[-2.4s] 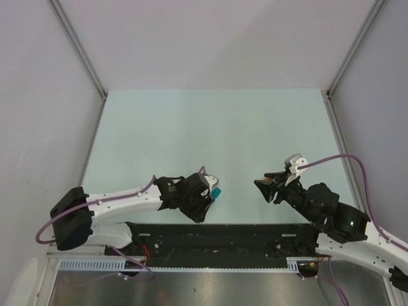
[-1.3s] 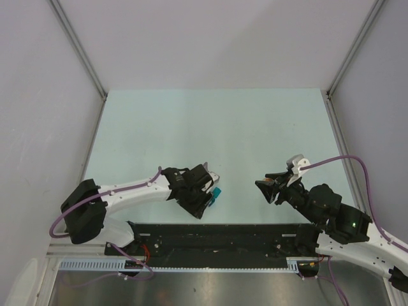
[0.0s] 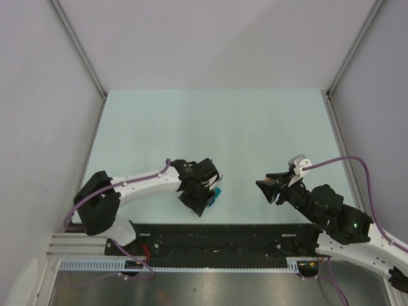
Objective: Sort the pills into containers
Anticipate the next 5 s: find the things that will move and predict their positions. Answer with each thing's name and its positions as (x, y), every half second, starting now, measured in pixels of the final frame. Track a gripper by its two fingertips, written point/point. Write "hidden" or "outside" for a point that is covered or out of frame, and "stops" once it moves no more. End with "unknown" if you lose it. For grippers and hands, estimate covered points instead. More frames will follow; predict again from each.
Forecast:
clear pill bottle: hidden (198, 201) (198, 201) (199, 201) (199, 200) (200, 200) (200, 200) hidden hidden hidden (226, 177)
orange bottle cap: (269, 180) (270, 180) (271, 180) (272, 180) (274, 181) (275, 181) (275, 181) (276, 179) (277, 177) hidden hidden
robot's left gripper: (190, 208)/(200, 215) (191, 206)/(201, 214) (191, 206)/(201, 214) (192, 205)/(202, 213) (192, 205)/(201, 213) (192, 203)/(201, 211) (191, 204)/(200, 212) (194, 200)/(203, 208) (195, 194)/(204, 203) (204, 176)/(213, 186) (220, 180)/(228, 191)
robot's right gripper: (257, 180)/(266, 175) (258, 180)/(266, 175) (259, 180)/(268, 174) (261, 180)/(269, 175) (262, 181)/(271, 175) (263, 181)/(271, 175) (263, 181)/(271, 175) (264, 180)/(272, 175) (265, 178)/(273, 172) (265, 159)/(271, 156) (245, 150)/(247, 152)

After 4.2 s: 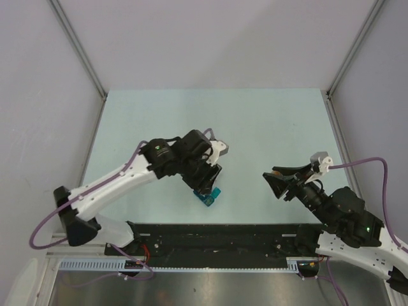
clear pill bottle: hidden hidden (226, 177) (233, 179) (235, 179) (234, 179) (231, 178) (227, 185) (220, 192) (217, 192) (221, 180)
orange bottle cap: (277, 173) hidden hidden hidden hidden hidden hidden hidden (230, 175) (227, 178) hidden
robot's left gripper: (201, 184)/(210, 192) (205, 174)/(214, 184) (224, 183)/(231, 194) (231, 185)/(237, 198) (232, 184)/(238, 197) (233, 182)/(240, 194) (230, 180)/(237, 192) (228, 186)/(235, 198) (225, 191)/(230, 205) (224, 187)/(229, 202) (220, 170)/(229, 183)
robot's right gripper: (265, 172)/(272, 167) (255, 151)/(258, 151) (244, 150)/(246, 153) (233, 154)/(238, 157) (237, 155)/(240, 157) (234, 158)/(237, 160) (228, 161)/(231, 161) (221, 170)/(227, 166) (217, 181)/(221, 172) (213, 180)/(217, 171) (215, 163)/(224, 159)

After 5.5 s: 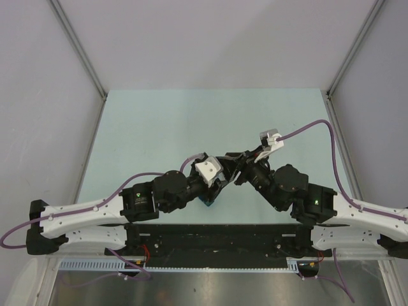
clear pill bottle: (222, 176) (222, 175) (221, 169) (218, 163) (211, 158) (214, 180) (222, 198) (224, 200) stops
orange bottle cap: hidden hidden (223, 157) (220, 152) (211, 148) (213, 169) (223, 186) (225, 189) stops
robot's left gripper: (218, 166)/(228, 178) (220, 166)/(230, 178) (219, 163)/(229, 174) (216, 156)/(228, 167) (214, 153)/(225, 164) (225, 177)/(229, 194) (234, 198)/(233, 216) (236, 200)/(236, 217) stops
robot's right gripper: (216, 159)/(225, 155) (217, 159)/(225, 155) (215, 165)/(225, 158) (216, 169)/(226, 162) (227, 181)/(235, 171) (238, 189)/(244, 174) (236, 213)/(236, 194) (230, 207)/(231, 187) (232, 202)/(235, 176) (222, 202)/(224, 175) (217, 207)/(216, 182)

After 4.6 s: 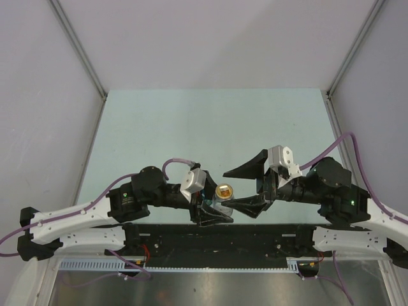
clear pill bottle: (222, 202) (222, 203) (222, 205) (221, 197) (219, 182) (219, 169) (219, 172) (219, 187) (219, 202) (220, 202) (220, 193)
orange bottle cap: (224, 191) (224, 192) (224, 193) (223, 185) (222, 170) (222, 158) (221, 161) (222, 177) (222, 192) (223, 192) (223, 182)
robot's left gripper: (235, 202)/(234, 220) (235, 203)/(234, 220) (236, 203)/(234, 220) (234, 200)/(234, 217) (226, 178)/(232, 192) (222, 165)/(231, 177) (222, 165)/(231, 177) (224, 179)/(229, 194) (231, 202)/(230, 219) (232, 202)/(231, 220) (231, 193)/(233, 210)
robot's right gripper: (222, 201)/(223, 175) (215, 208)/(213, 184) (215, 206)/(213, 188) (214, 201)/(213, 187) (210, 176)/(216, 164) (211, 161)/(220, 153) (212, 168)/(228, 149) (229, 189)/(236, 160) (224, 204)/(227, 173) (215, 199)/(217, 177) (215, 187)/(217, 176)

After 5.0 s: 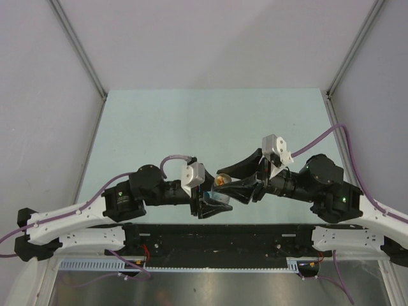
clear pill bottle: (220, 192) (216, 164) (215, 170) (215, 184) (221, 197) (222, 200) (222, 201) (220, 198) (209, 174) (209, 168) (215, 190)
orange bottle cap: (222, 180) (217, 152) (217, 159) (217, 174) (225, 186) (226, 190) (226, 190) (224, 187) (214, 162) (213, 156) (220, 180)
robot's left gripper: (231, 190)/(233, 207) (218, 162)/(228, 174) (219, 164)/(229, 176) (227, 187)/(229, 204) (232, 196)/(233, 213) (234, 200)/(233, 217) (234, 200)/(233, 218) (232, 197)/(232, 214) (215, 170)/(223, 184) (212, 163)/(222, 175) (224, 186)/(228, 202)
robot's right gripper: (214, 184)/(216, 172) (209, 152)/(218, 145) (224, 155)/(242, 133) (231, 179)/(241, 149) (226, 197)/(227, 173) (221, 199)/(223, 175) (217, 201)/(217, 180) (214, 195)/(215, 181) (201, 164)/(208, 154) (204, 160)/(220, 144) (234, 186)/(240, 158)

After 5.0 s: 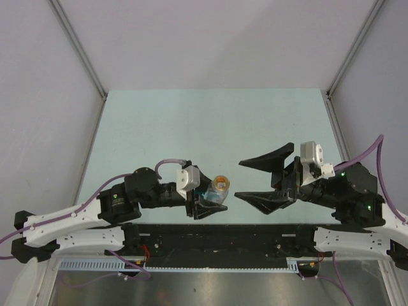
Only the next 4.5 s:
clear pill bottle: (216, 193) (219, 205) (219, 207) (219, 200) (218, 188) (217, 172) (217, 169) (218, 171) (219, 172) (225, 164)
orange bottle cap: (221, 183) (225, 196) (226, 198) (226, 191) (225, 177) (223, 160) (223, 159) (224, 160) (225, 161) (232, 153)
robot's left gripper: (226, 190)/(228, 207) (231, 204)/(229, 222) (232, 205)/(230, 223) (232, 205)/(230, 223) (226, 182)/(230, 198) (222, 167)/(230, 181) (219, 167)/(228, 180) (220, 168)/(229, 182) (221, 169)/(229, 182) (215, 166)/(231, 189)
robot's right gripper: (233, 191)/(238, 162) (224, 206)/(224, 181) (220, 208)/(219, 188) (218, 205)/(216, 189) (213, 177)/(217, 165) (216, 159)/(223, 151) (227, 160)/(241, 146) (216, 167)/(232, 157) (212, 173)/(223, 166) (216, 169)/(227, 162)

